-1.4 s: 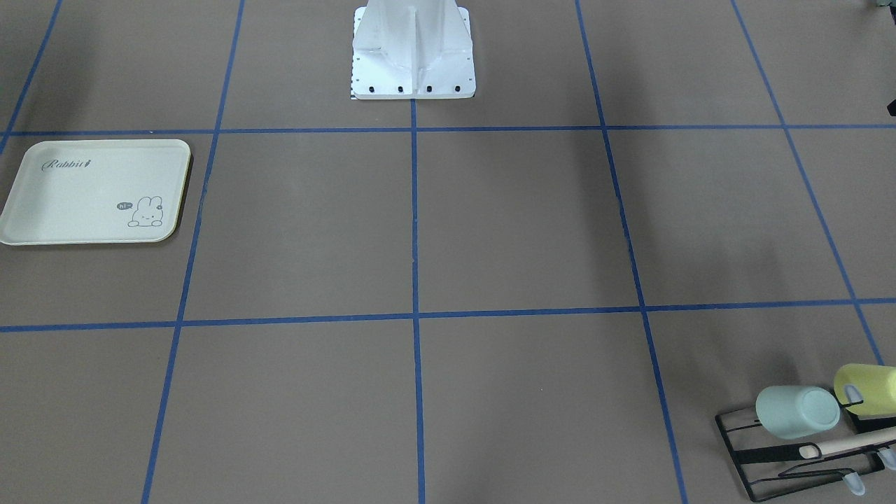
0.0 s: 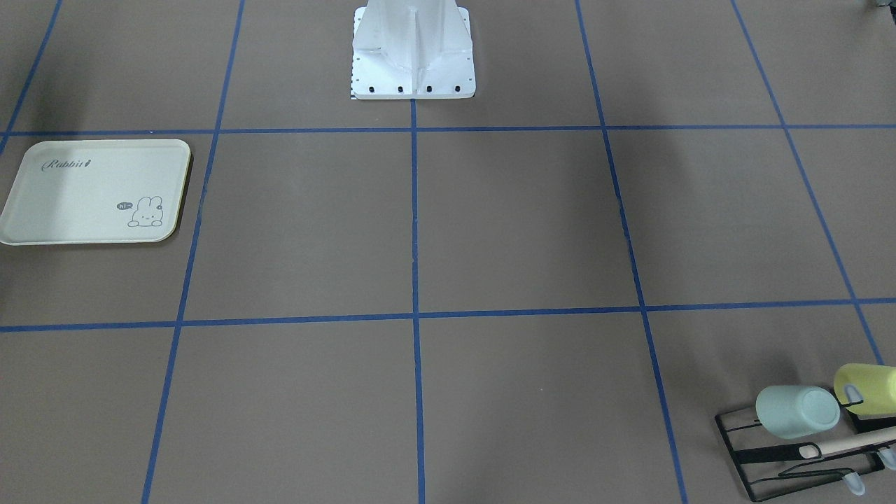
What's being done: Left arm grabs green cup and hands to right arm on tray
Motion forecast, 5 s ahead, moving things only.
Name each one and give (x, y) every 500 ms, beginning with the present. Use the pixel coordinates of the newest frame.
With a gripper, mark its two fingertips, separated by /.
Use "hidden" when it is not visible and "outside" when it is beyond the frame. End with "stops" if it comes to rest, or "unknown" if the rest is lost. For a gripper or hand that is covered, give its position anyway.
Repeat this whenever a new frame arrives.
robot's left gripper: outside outside outside outside/(844, 360) (875, 416)/(803, 395) (854, 411)/(786, 393) (846, 409)/(781, 392) (840, 409)/(775, 392) (850, 414)/(783, 398) (848, 417)/(788, 403) (841, 418)/(787, 405)

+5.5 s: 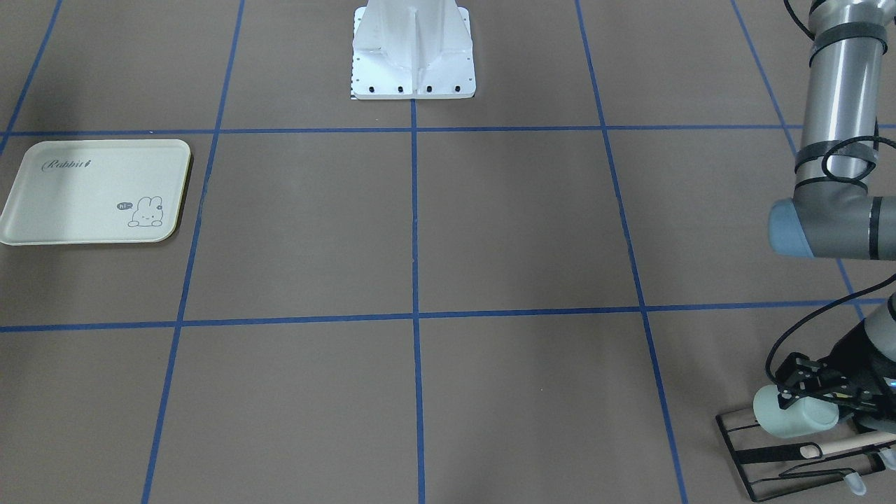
pale green cup: (794, 410) (812, 407) (830, 403) (831, 392) (787, 363) (744, 334) (674, 290) (583, 233) (516, 175) (462, 115) (408, 55)
robot's left gripper: (837, 415)/(783, 402) (831, 415)/(785, 403) (838, 412)/(789, 399) outside/(852, 386) outside/(862, 364) (815, 336)/(772, 330) (712, 292)/(674, 287) (617, 238)/(582, 229) (532, 171)/(498, 155) (476, 112)/(449, 87) (440, 71)/(415, 39)
robot's right gripper: outside outside outside outside outside outside outside (39, 172)/(1, 198) (122, 131)/(97, 172) (171, 65)/(165, 124) (215, 2)/(226, 75)

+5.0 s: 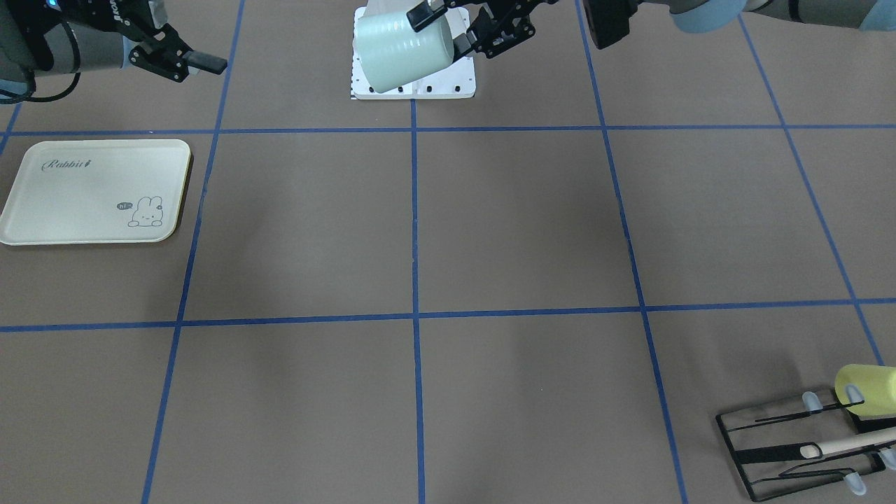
pale green cup: (403, 49) (390, 34) (382, 19) (383, 7) (381, 0) (377, 0) (379, 2) (382, 4) (389, 2) (392, 2) (374, 18)
robot's left gripper: (437, 68)/(411, 36) (418, 47)/(391, 13) (415, 42)/(388, 9) (422, 13)/outside outside (410, 3)/outside (411, 7)/outside (409, 6)/outside (412, 5)/outside (428, 16)/outside (456, 21)/outside
robot's right gripper: outside/(231, 71) outside/(299, 21) outside outside outside/(347, 4) outside/(359, 5) outside/(370, 0) outside outside outside outside

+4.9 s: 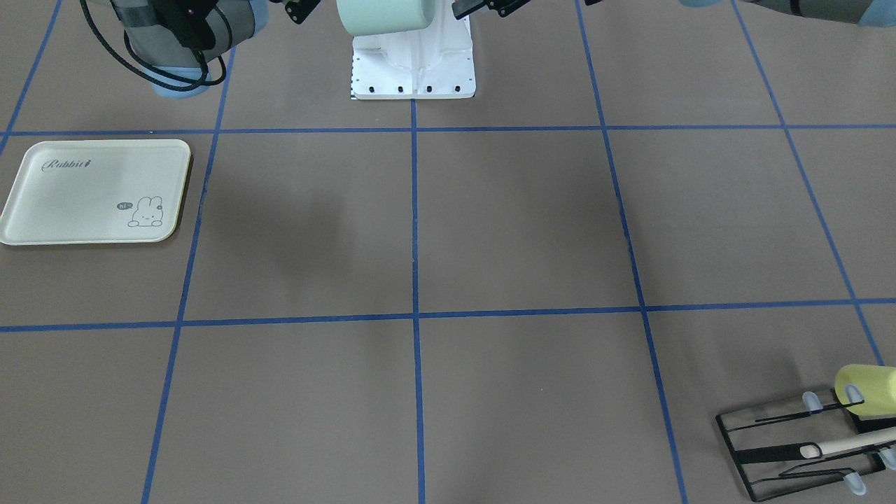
pale green cup: (385, 6) (322, 71) (260, 137) (188, 193) (90, 223) (26, 242) (22, 241) (18, 240) (31, 226) (55, 206) (78, 185)
robot's left gripper: (450, 19)/outside (473, 31)/outside (531, 85)/(493, 35) (604, 148)/(555, 115) (733, 185)/(677, 165) (879, 190)/(816, 177) outside outside outside stops
robot's right gripper: outside (342, 25)/(343, 27) (289, 111)/(289, 112) (182, 170)/(182, 171) (61, 198)/(60, 199) (18, 228)/(17, 229) (5, 237)/(3, 237) (14, 231)/(12, 232) (49, 207)/(47, 208) (75, 187)/(73, 188) (103, 178)/(102, 178)

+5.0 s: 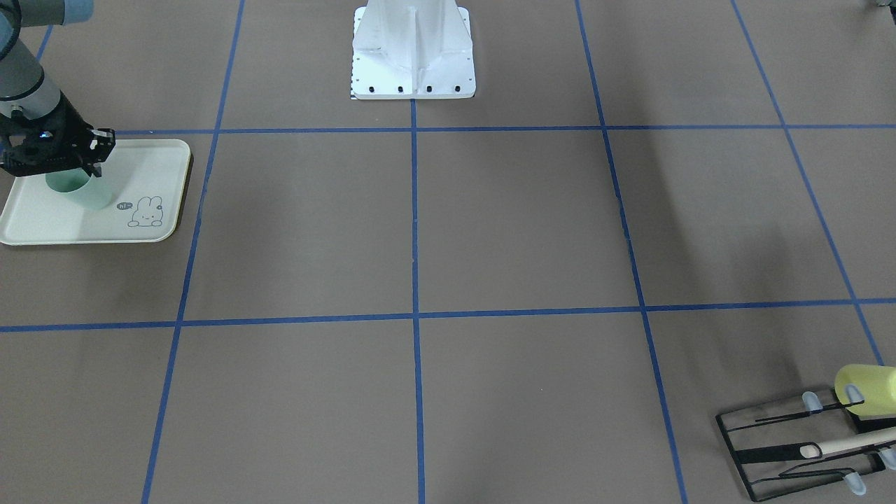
robot's right gripper: (105, 177)/(104, 177) (128, 172)/(101, 178) (119, 169)/(61, 180) (42, 192)/outside outside outside outside outside outside outside outside

